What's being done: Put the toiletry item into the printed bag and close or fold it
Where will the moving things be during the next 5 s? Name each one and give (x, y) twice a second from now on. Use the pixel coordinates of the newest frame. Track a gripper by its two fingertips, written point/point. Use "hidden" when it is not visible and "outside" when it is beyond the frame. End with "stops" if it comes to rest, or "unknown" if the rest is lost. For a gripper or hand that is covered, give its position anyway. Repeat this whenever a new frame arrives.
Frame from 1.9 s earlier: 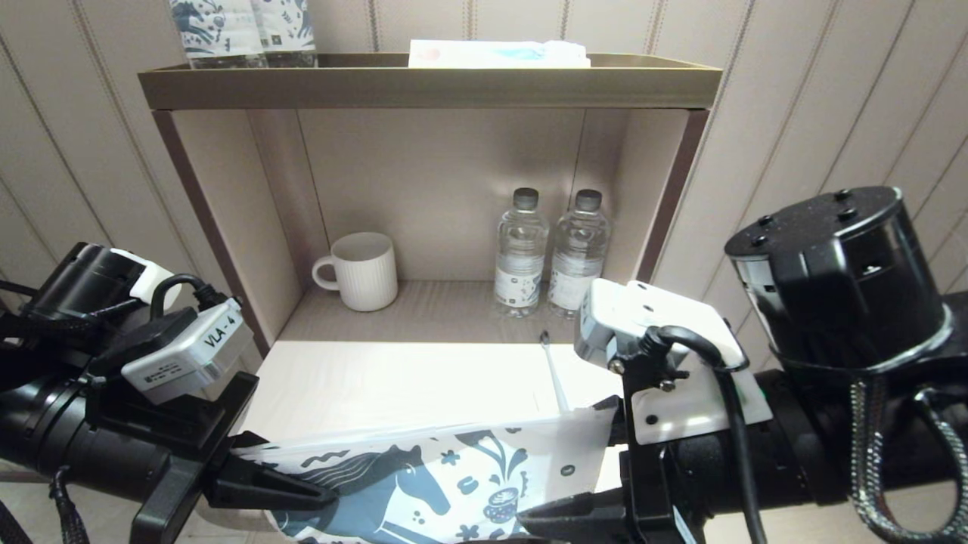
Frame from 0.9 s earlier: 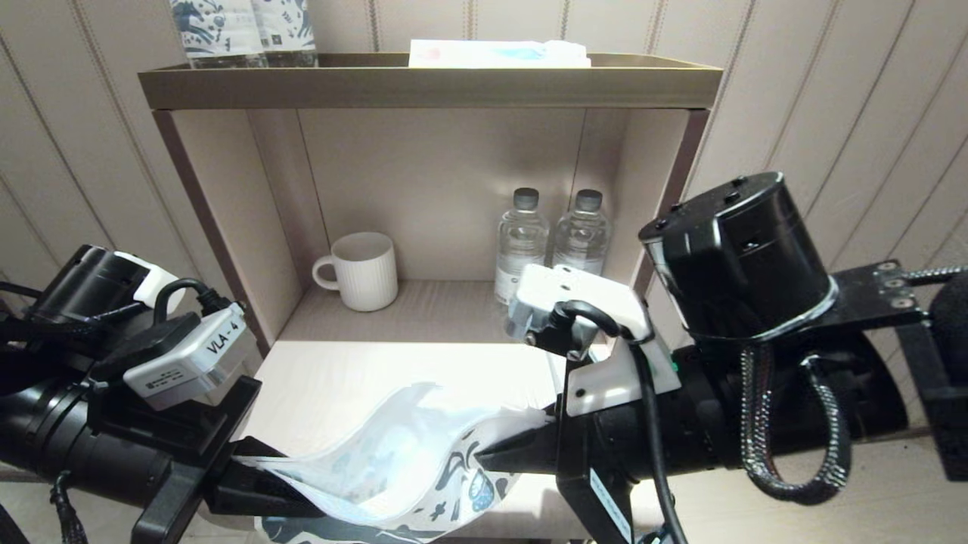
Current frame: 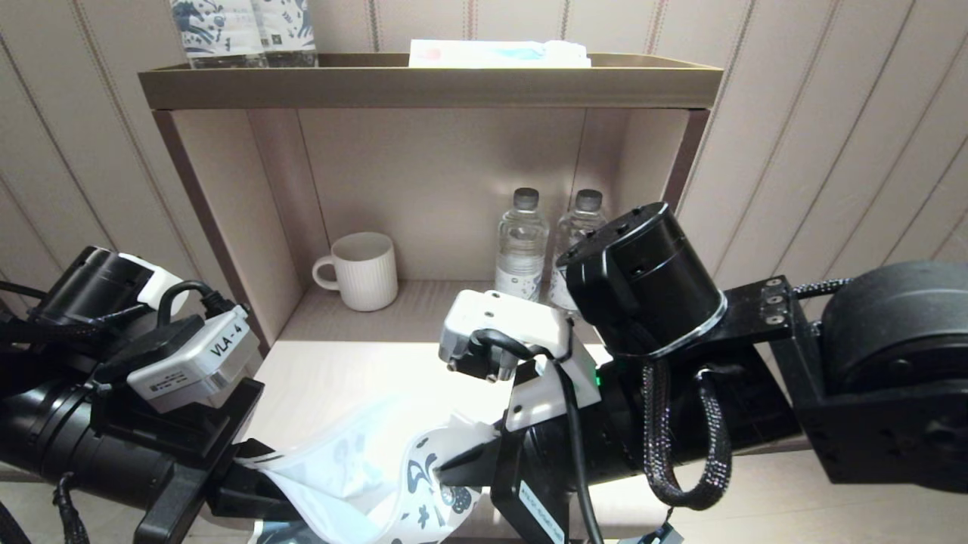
horse-printed white and blue bag: (372, 481) (373, 489) (387, 487) (418, 471) (410, 445) (399, 413) (393, 398) stops
robot's left gripper: (340, 503)/(339, 507) (340, 503)/(339, 507) (340, 503)/(339, 507) (347, 489)/(346, 492) (350, 476)/(349, 479) (336, 424)/(335, 427) (331, 417)/(331, 420) stops
robot's right gripper: (434, 483)/(435, 478) (429, 511)/(454, 446) (435, 531)/(474, 426) (501, 531)/(535, 406) (576, 498)/(604, 378) (617, 441)/(671, 368) (636, 434)/(657, 410) (602, 421)/(605, 420) (561, 436)/(605, 407) (540, 439)/(602, 402) (549, 408)/(618, 377)

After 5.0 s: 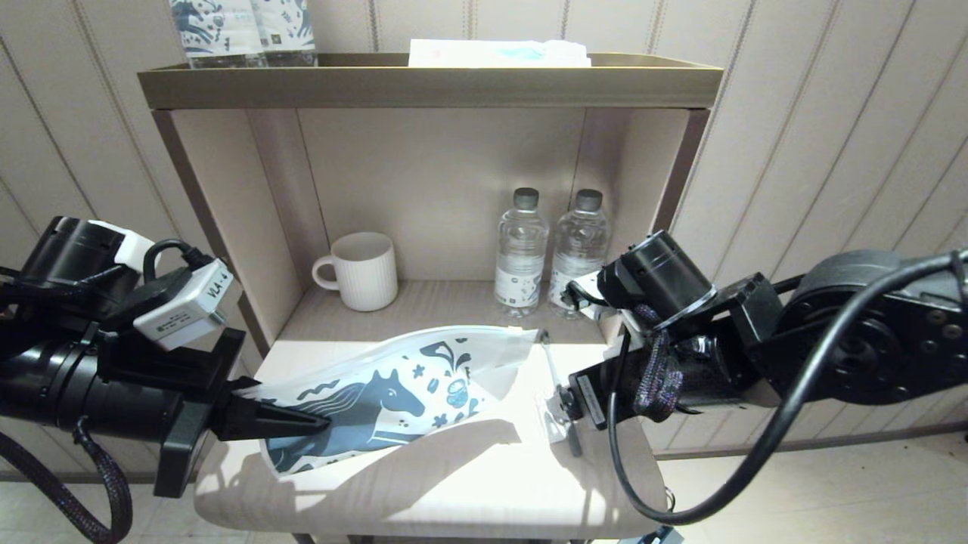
horse-printed white and blue bag: (389, 399) (392, 400) (391, 400) (391, 400) (390, 400) (391, 400) (391, 400) (390, 400) (390, 400) (394, 400) (414, 396)
grey toothbrush: (561, 394) (561, 394) (563, 394) (566, 393) (568, 393) (569, 393) (569, 393) (571, 388) (576, 381) (586, 369) (616, 345)
robot's left gripper: (328, 419)/(328, 422) (330, 420)/(329, 423) (330, 420)/(330, 423) (330, 424)/(330, 426) (330, 424)/(330, 426) (330, 424)/(330, 426) (330, 424)/(330, 426) (330, 424)/(329, 426) (329, 424)/(329, 426) (329, 423)/(328, 426) (354, 409)/(354, 412)
robot's right gripper: (549, 408)/(618, 377) (557, 410)/(628, 380) (556, 411)/(627, 381) (552, 414)/(622, 383) (570, 411)/(608, 394) (559, 413)/(616, 388) (555, 415)/(619, 385) (564, 413)/(612, 390) (587, 402)/(591, 400) (590, 382)/(595, 380) (634, 356)/(639, 353)

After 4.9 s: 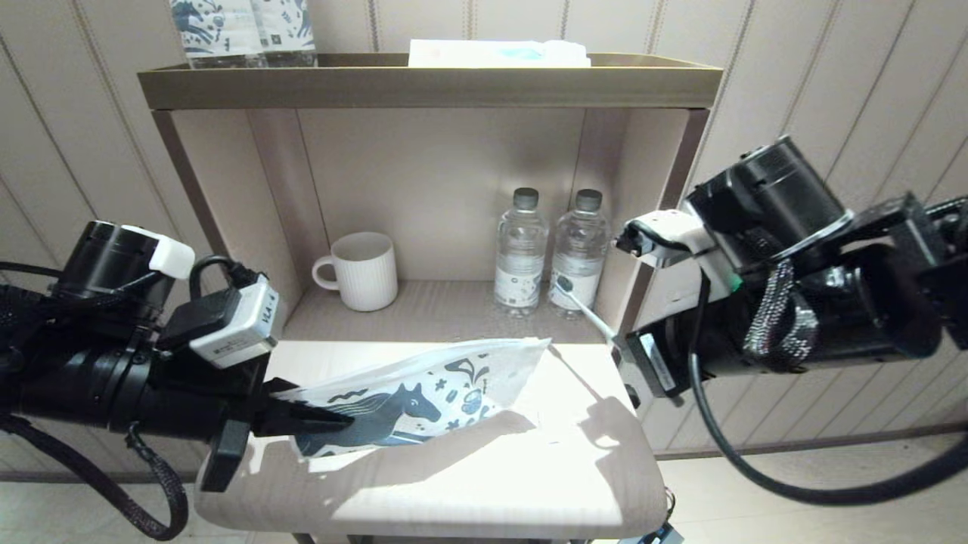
horse-printed white and blue bag: (413, 397) (420, 386) (429, 377) (443, 383) (439, 394) (450, 386) (451, 385) (452, 384) (440, 376) (439, 389) (453, 404)
grey toothbrush: (617, 342) (609, 369) (597, 394) (566, 402) (578, 405) (561, 428) (552, 433) (511, 427) (484, 401) (477, 408) (485, 414)
robot's left gripper: (351, 416)/(351, 418) (360, 367)/(361, 370) (364, 364)/(365, 367) (369, 373)/(369, 376) (373, 379)/(373, 382) (385, 368)/(385, 371) (386, 370)/(386, 373) (386, 371)/(386, 373) (385, 379)/(386, 382) (393, 386)/(393, 388) (397, 398)/(397, 401)
robot's right gripper: (627, 358)/(632, 356) (646, 344)/(651, 341) (616, 420)/(619, 414) (589, 426)/(593, 420) (607, 435)/(611, 428) (595, 462)/(598, 454) (581, 465)/(585, 457) (539, 455)/(543, 449) (503, 420)/(507, 415) (488, 434)/(492, 428) (511, 433)/(514, 427)

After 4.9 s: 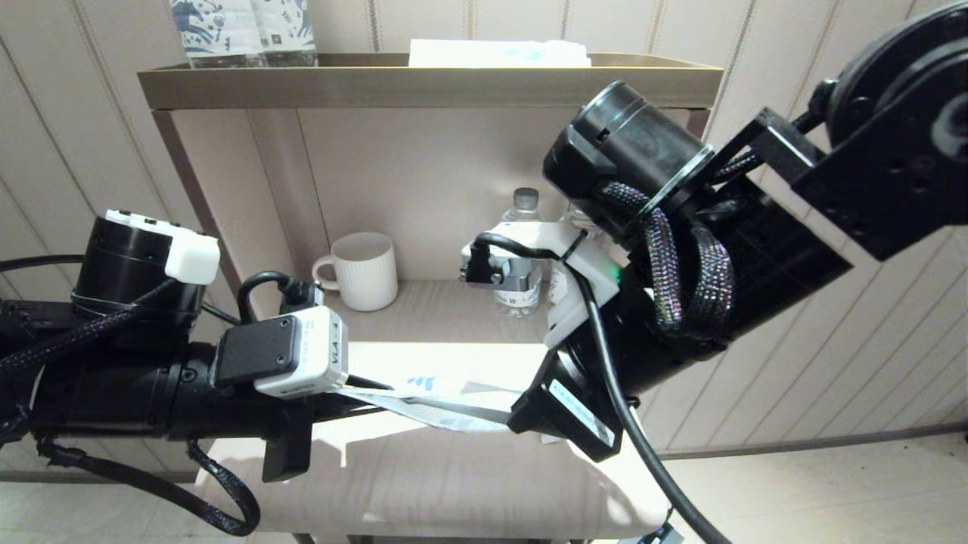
horse-printed white and blue bag: (451, 402) (466, 419) (476, 433) (485, 446) (492, 456) (493, 454) (485, 443) (473, 429) (466, 419) (463, 413) (463, 401)
grey toothbrush: (486, 413) (484, 424) (488, 426) (492, 427) (494, 427) (492, 426) (488, 426) (483, 426) (480, 420) (479, 408) (480, 392)
robot's left gripper: (397, 397)/(397, 400) (398, 402)/(398, 404) (399, 407)/(399, 410) (400, 407)/(401, 410) (401, 405)/(401, 408) (402, 405)/(402, 408) (403, 412)/(403, 415) stops
robot's right gripper: (509, 432)/(512, 426) (505, 442)/(507, 435) (493, 452)/(495, 445) (500, 451)/(502, 444) (506, 450)/(508, 443) (500, 446)/(502, 439) (502, 453)/(504, 445) (503, 453)/(505, 445) (493, 493)/(511, 416) (482, 506)/(511, 397) (486, 502)/(518, 376)

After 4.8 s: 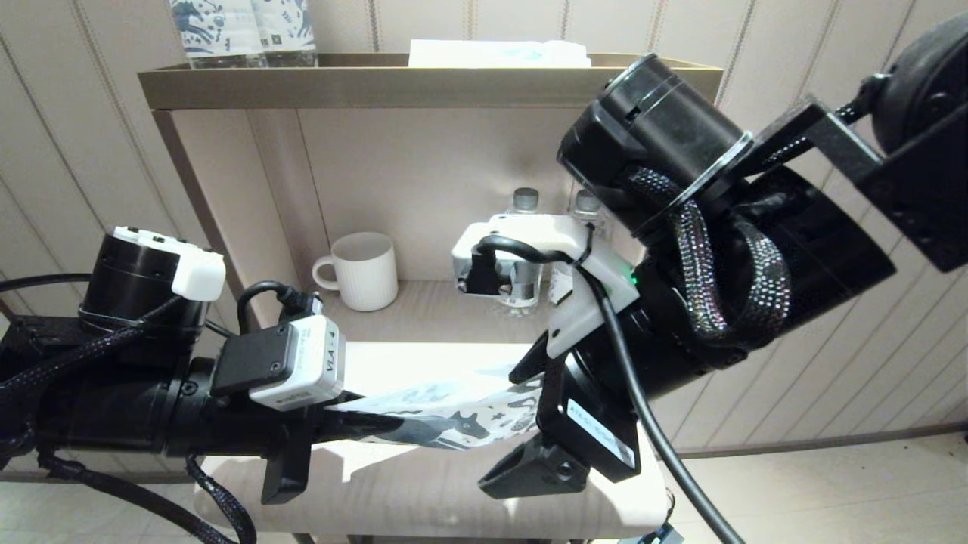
horse-printed white and blue bag: (461, 410) (466, 389) (471, 369) (474, 350) (468, 334) (462, 319) (456, 305) (454, 299) (449, 295) stops
grey toothbrush: (478, 400) (484, 378) (490, 356) (496, 334) (487, 318) (479, 301) (472, 287) (470, 284) hidden hidden hidden
robot's left gripper: (402, 418)/(402, 421) (415, 380)/(415, 383) (409, 364)/(409, 366) (403, 346)/(404, 347) (384, 316)/(385, 317) stops
robot's right gripper: (480, 504)/(512, 385) (514, 471)/(544, 345) (602, 402)/(623, 288) (633, 377)/(646, 313) (653, 377)/(654, 374) (625, 410)/(627, 408) (582, 429)/(618, 389) (557, 446)/(610, 391) (528, 448)/(587, 391) (518, 446)/(578, 390) (516, 445)/(576, 390)

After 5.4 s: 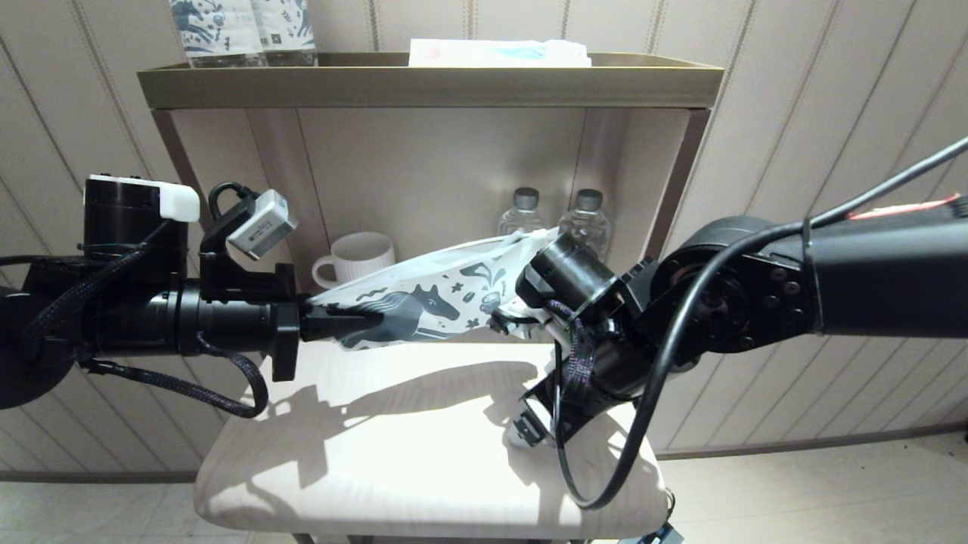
horse-printed white and blue bag: (442, 292) (439, 289) (439, 289) (443, 293) (455, 315) (462, 338) (468, 359) (469, 362) (471, 365) stops
small white toothpaste tube: hidden hidden hidden hidden (551, 332) (507, 332) (455, 330) (450, 324) (445, 317) (438, 320) (449, 305)
robot's left gripper: (381, 315)/(382, 316) (381, 315)/(382, 316) (381, 314)/(382, 315) (382, 314)/(382, 315) (386, 320)/(387, 321) (400, 343)/(401, 345) (406, 355)/(407, 356) stops
robot's right gripper: (512, 444)/(574, 389) (511, 436)/(567, 390) (536, 415)/(542, 411) (544, 409)/(547, 407) (558, 357)/(561, 354) (511, 342)/(514, 339) (456, 351)/(460, 348) (439, 342)/(443, 339) (448, 334)/(451, 331) (445, 335)/(448, 332) (450, 329)/(453, 327)

